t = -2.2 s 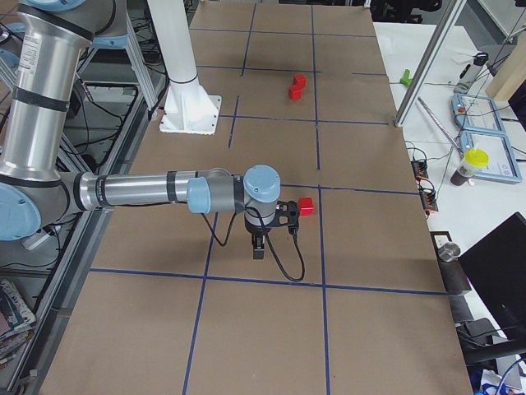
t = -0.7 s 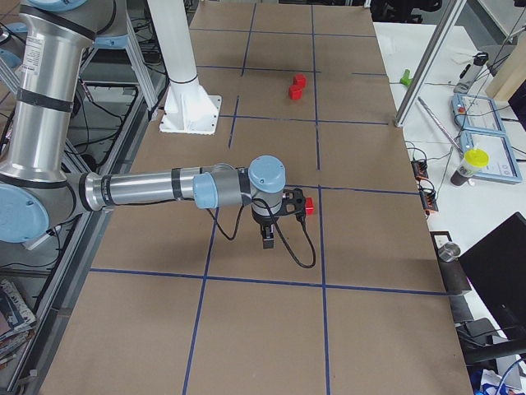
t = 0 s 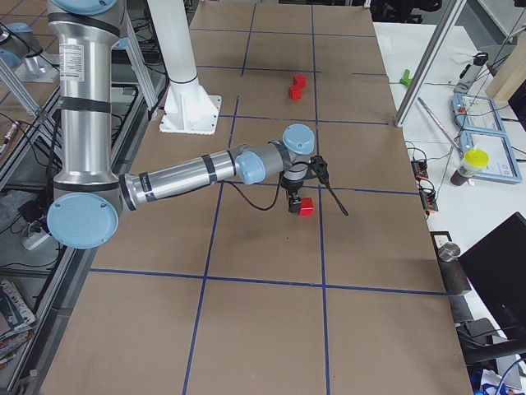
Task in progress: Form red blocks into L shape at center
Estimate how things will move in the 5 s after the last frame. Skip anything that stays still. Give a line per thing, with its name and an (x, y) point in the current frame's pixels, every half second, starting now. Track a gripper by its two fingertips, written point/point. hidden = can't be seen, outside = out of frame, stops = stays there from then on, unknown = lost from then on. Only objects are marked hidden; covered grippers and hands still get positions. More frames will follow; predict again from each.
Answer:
red block: (306, 207) (306, 207) (306, 207) (306, 207) (307, 205) (308, 197) (303, 169) (284, 136) (269, 111) stops
robot's right gripper: (284, 188)/(291, 210) (296, 182)/(300, 202) (301, 187)/(305, 206) (302, 194)/(305, 212) (301, 198)/(305, 214) (307, 188)/(309, 199) (295, 145)/(296, 156) (276, 116)/(275, 126) (266, 104)/(264, 113) stops

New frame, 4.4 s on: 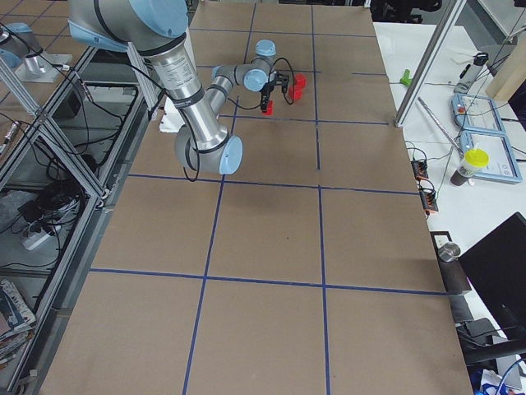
robot's left gripper: outside outside outside outside outside outside (295, 7)/(297, 12) (293, 43)/(298, 49) (296, 67)/(302, 75) (291, 78)/(298, 88) (291, 83)/(297, 93)
robot's right gripper: (266, 104)/(265, 112) (267, 107)/(266, 114) (267, 109)/(266, 117) (267, 110)/(265, 117) (267, 106)/(265, 118) (270, 95)/(268, 109) (273, 102)/(270, 117) (276, 115)/(275, 132) stops

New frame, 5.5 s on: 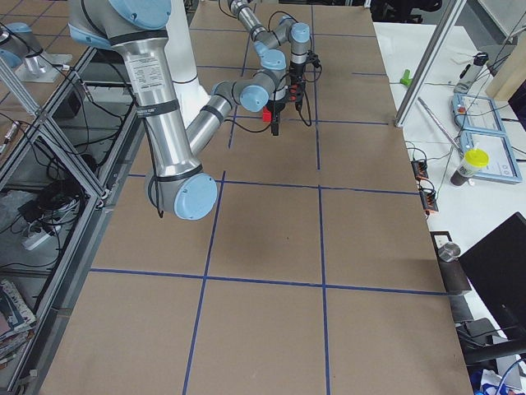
red block: (295, 92) (293, 96) (291, 100) (290, 103) hidden hidden hidden hidden hidden hidden hidden
robot's left gripper: (291, 86)/(296, 95) (293, 89)/(297, 95) (295, 94)/(297, 100) (286, 103)/(287, 110) (285, 107)/(285, 115) (283, 108)/(283, 116) (281, 108)/(280, 115) (277, 110)/(277, 117) stops
robot's right gripper: (277, 118)/(275, 134) (278, 117)/(277, 134) (281, 117)/(280, 133) (281, 118)/(280, 135) (281, 119)/(280, 136) (282, 127)/(281, 144) (283, 133)/(283, 150) stops

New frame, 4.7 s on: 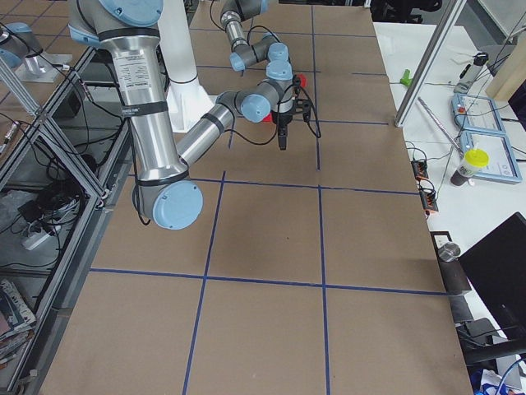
robot's left gripper: (276, 109)/(276, 116) (275, 108)/(275, 115) (275, 109)/(275, 116) (274, 105)/(274, 117) (282, 91)/(282, 102) (298, 71)/(301, 81) (301, 60)/(308, 69) (299, 71)/(306, 79) (294, 76)/(301, 84) (297, 76)/(302, 81) (296, 73)/(303, 76)

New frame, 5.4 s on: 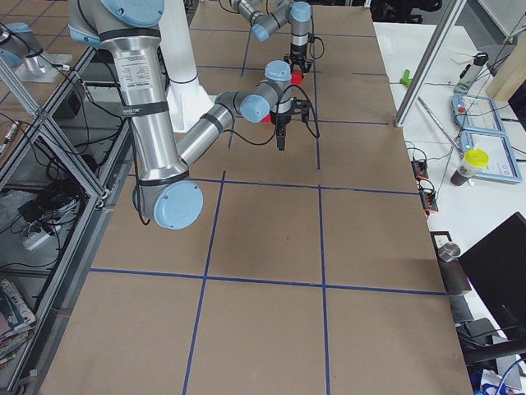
robot's left gripper: (287, 79)/(297, 81) (276, 88)/(286, 89) (270, 96)/(280, 96) (266, 100)/(277, 100) (268, 103)/(278, 103) (269, 104)/(279, 104) (265, 103)/(283, 103) (269, 95)/(287, 95) (279, 72)/(298, 73) (289, 53)/(305, 57) (296, 30)/(305, 39)
robot's right gripper: (282, 132)/(282, 149) (281, 132)/(281, 149) (281, 132)/(281, 149) (281, 132)/(281, 149) (281, 132)/(281, 149) (281, 132)/(281, 149) (281, 132)/(281, 149) (281, 132)/(281, 149) (282, 130)/(282, 147) (293, 134)/(292, 152) (304, 144)/(303, 164)

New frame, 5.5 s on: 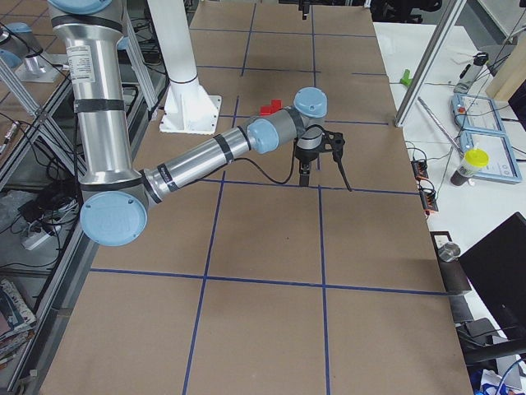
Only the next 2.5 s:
robot's left gripper: (299, 11)/(303, 20) outside/(304, 2) outside outside stops
robot's right gripper: (305, 163)/(303, 185) (300, 184)/(301, 208) (284, 212)/(286, 238) (270, 228)/(271, 255) (262, 234)/(262, 261) (261, 232)/(261, 260)

